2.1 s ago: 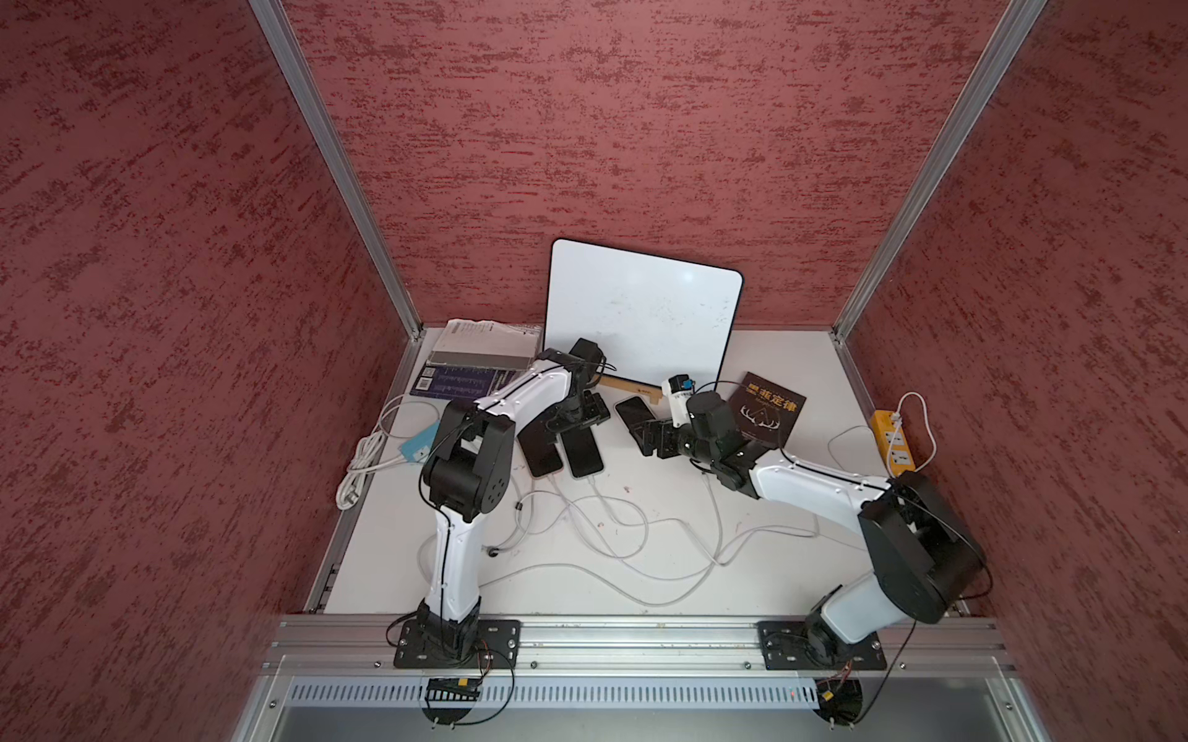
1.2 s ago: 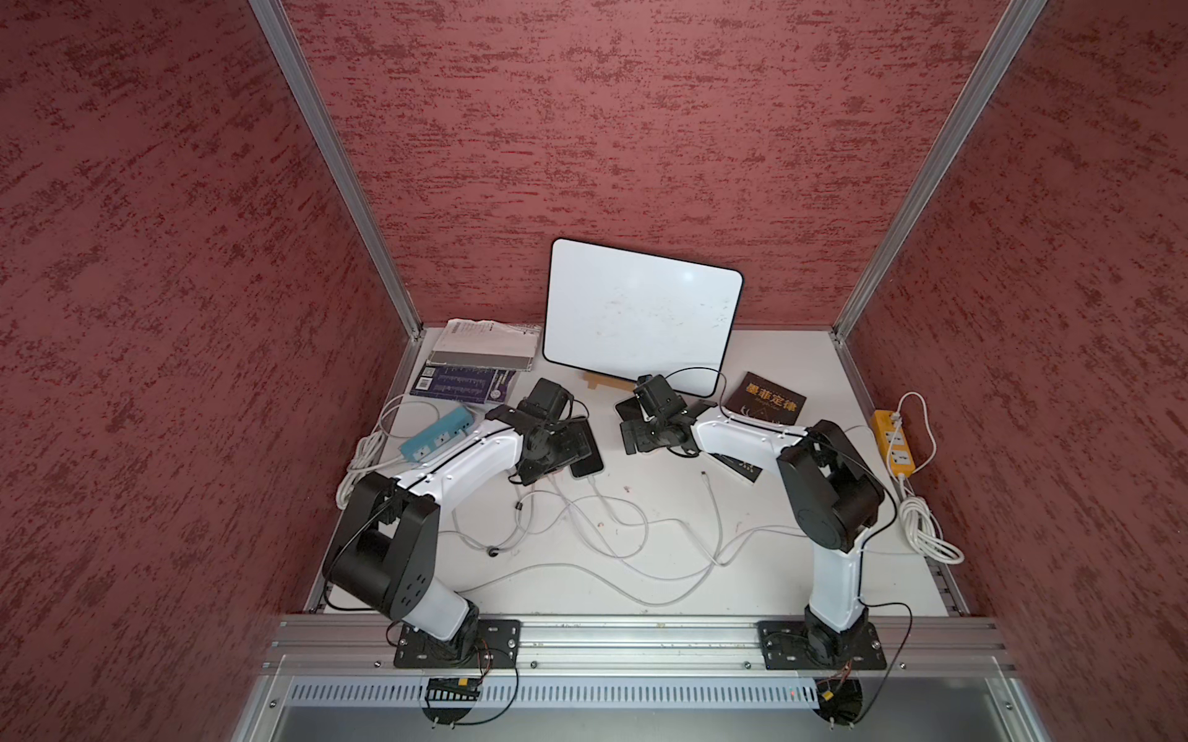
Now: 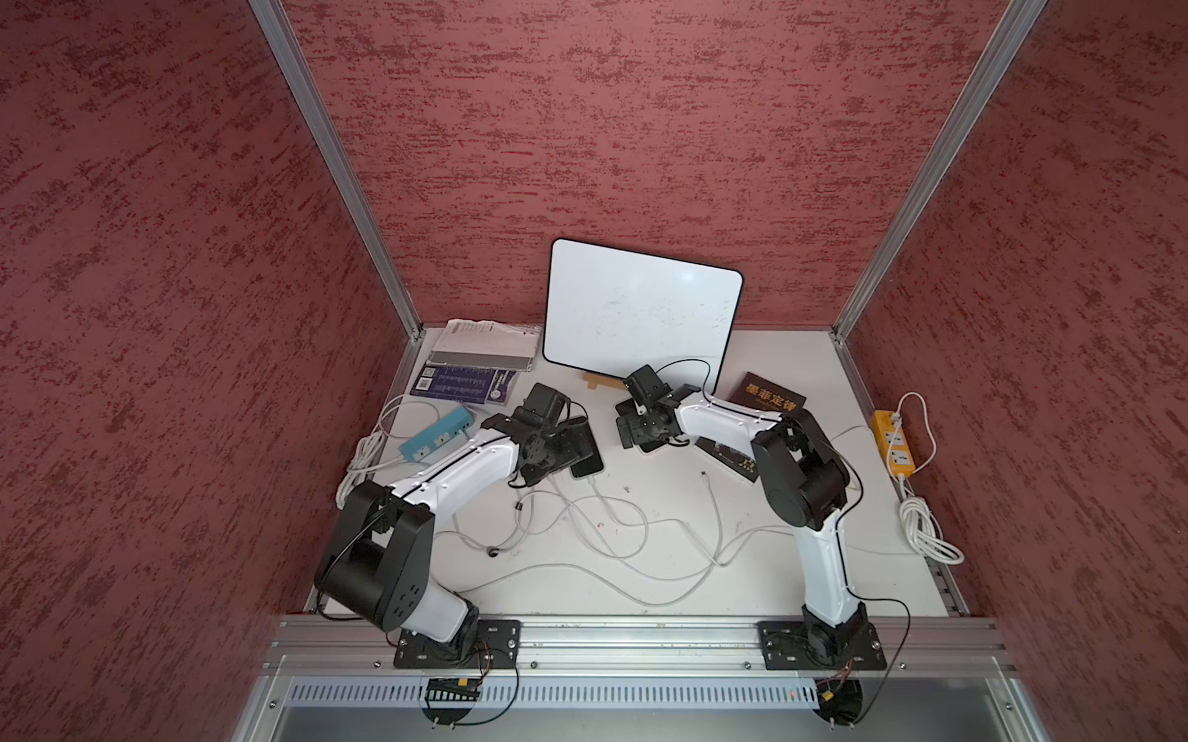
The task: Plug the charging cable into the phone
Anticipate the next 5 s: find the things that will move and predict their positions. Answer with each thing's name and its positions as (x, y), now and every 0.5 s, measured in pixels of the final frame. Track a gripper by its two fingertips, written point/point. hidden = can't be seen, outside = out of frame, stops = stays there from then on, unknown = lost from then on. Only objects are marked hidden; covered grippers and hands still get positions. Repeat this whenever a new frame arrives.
black smartphone: (639, 421) (637, 427) (617, 446) (611, 455) (606, 458) (592, 456) stops
robot's left gripper: (549, 471)/(589, 451) (550, 472)/(589, 452) (558, 471)/(590, 452) (577, 459)/(603, 440) (597, 455)/(602, 452) (583, 450)/(588, 448) (589, 444)/(593, 442) stops
robot's right gripper: (627, 435)/(664, 424) (627, 441)/(658, 434) (618, 466)/(649, 456) (599, 468)/(626, 460) (595, 466)/(615, 460) (620, 441)/(652, 435) (682, 470)/(709, 464) (695, 482)/(714, 479) stops

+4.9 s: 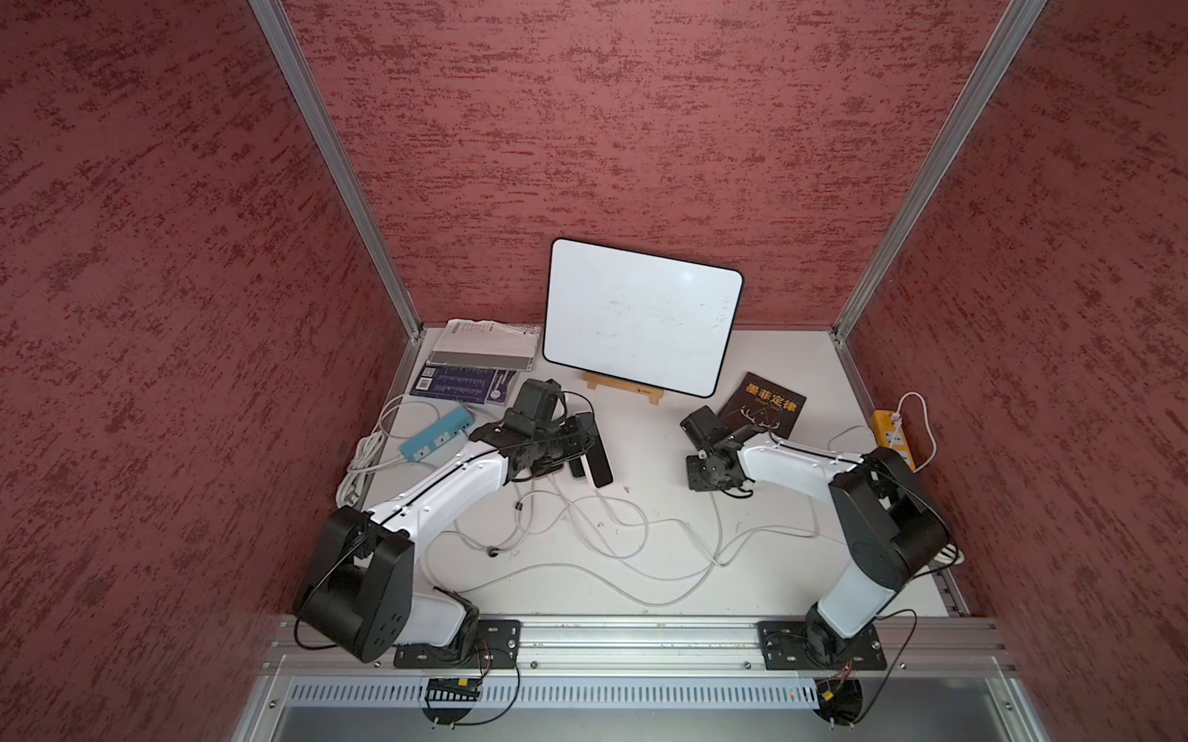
black smartphone: (596, 451) (594, 451) (592, 427) (593, 411) stops
white charging cable: (603, 564) (601, 566) (587, 549) stops
robot's left gripper: (589, 443)/(593, 441) (587, 443)/(592, 441) (586, 420)/(590, 418) (584, 406)/(587, 404) (587, 390)/(590, 388) (587, 392)/(590, 391) stops
robot's right gripper: (699, 481)/(709, 480) (697, 478)/(701, 478) (672, 409)/(676, 408) (648, 438)/(651, 436) (627, 453)/(630, 450) (611, 448)/(614, 445) stops

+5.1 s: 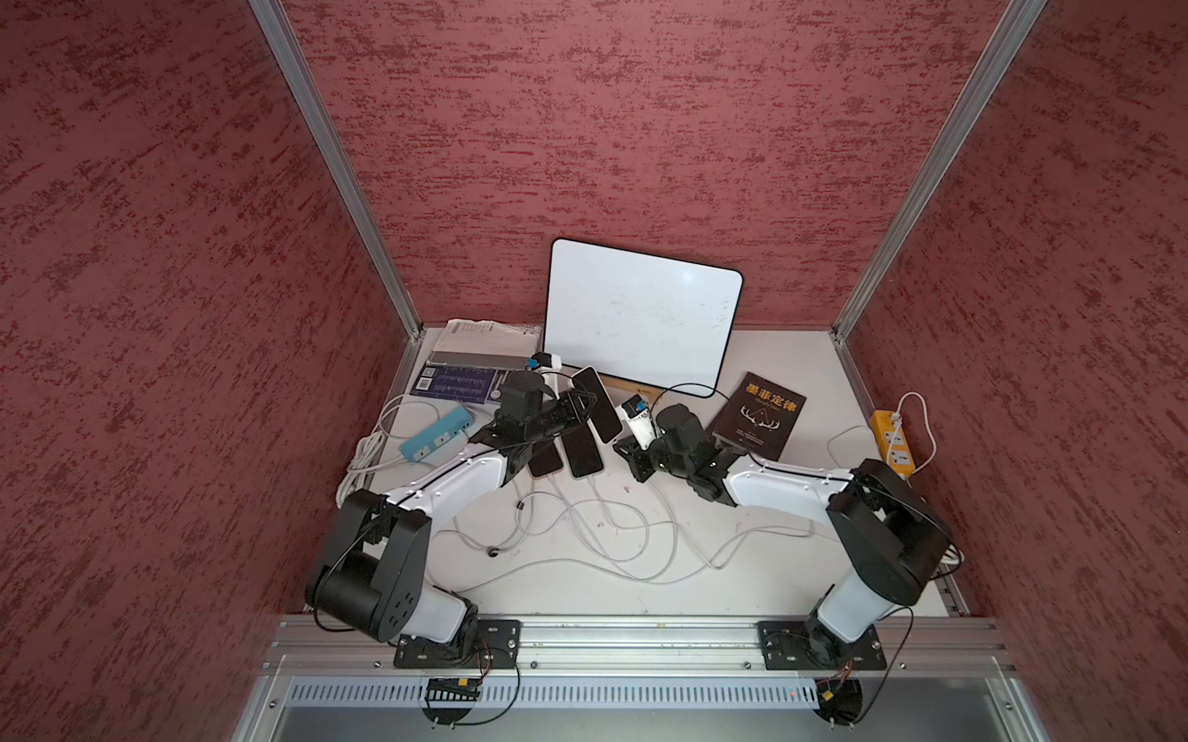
robot's right gripper: (614, 447)/(618, 444) (617, 447)/(621, 445) (619, 447)/(622, 445) (624, 451)/(628, 449) (628, 449)/(631, 447) (628, 443)/(631, 441) (625, 445)/(630, 442) (617, 428)/(634, 418) (621, 461)/(635, 452) (617, 473)/(628, 465) (612, 476)/(617, 472)

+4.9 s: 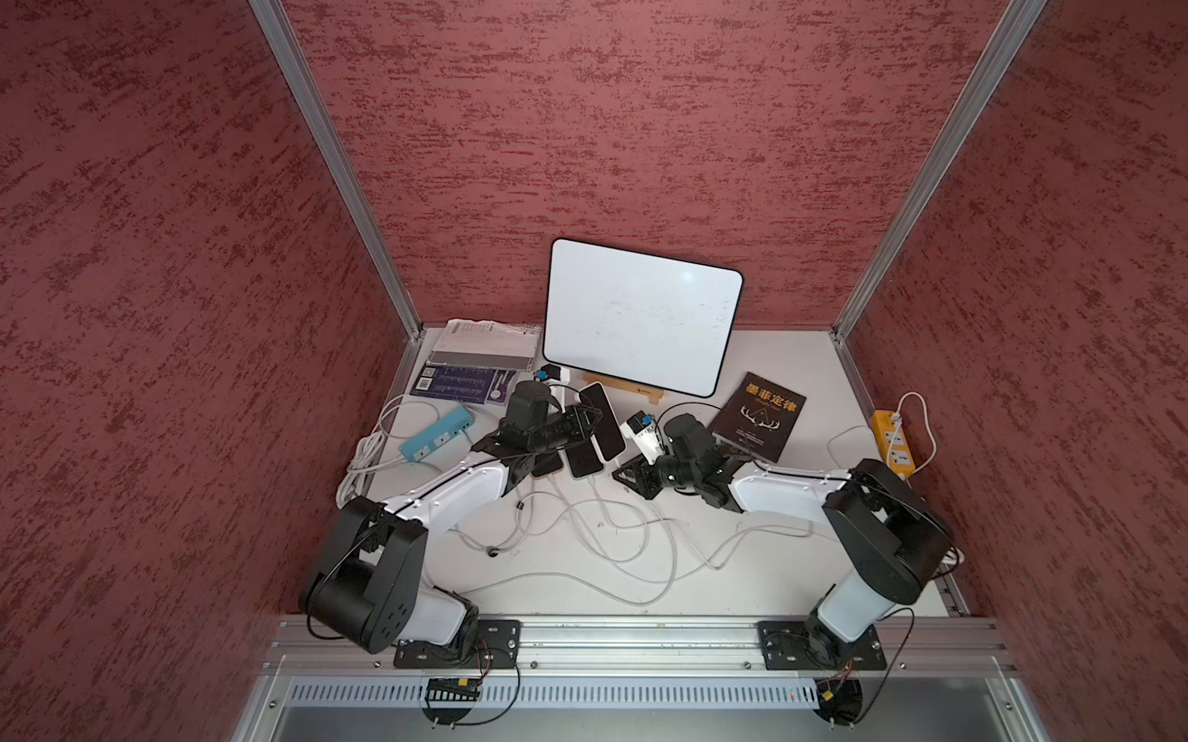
robot's left gripper: (597, 415)/(601, 414) (597, 415)/(601, 413) (597, 415)/(601, 414) (599, 414)/(602, 413) (603, 410)/(607, 409) (601, 421)/(605, 420) (616, 422)/(620, 419) (604, 439)/(633, 421) (547, 439)/(588, 422) (456, 445)/(505, 431) (453, 434)/(499, 426)
robot's right gripper: (612, 477)/(617, 472) (614, 474)/(617, 471) (613, 470)/(617, 467) (614, 468)/(617, 466) (618, 464)/(621, 461) (615, 464)/(634, 451) (635, 462)/(660, 449) (641, 457)/(667, 444) (670, 442)/(712, 434) (746, 433)/(796, 436) (768, 431)/(815, 438)

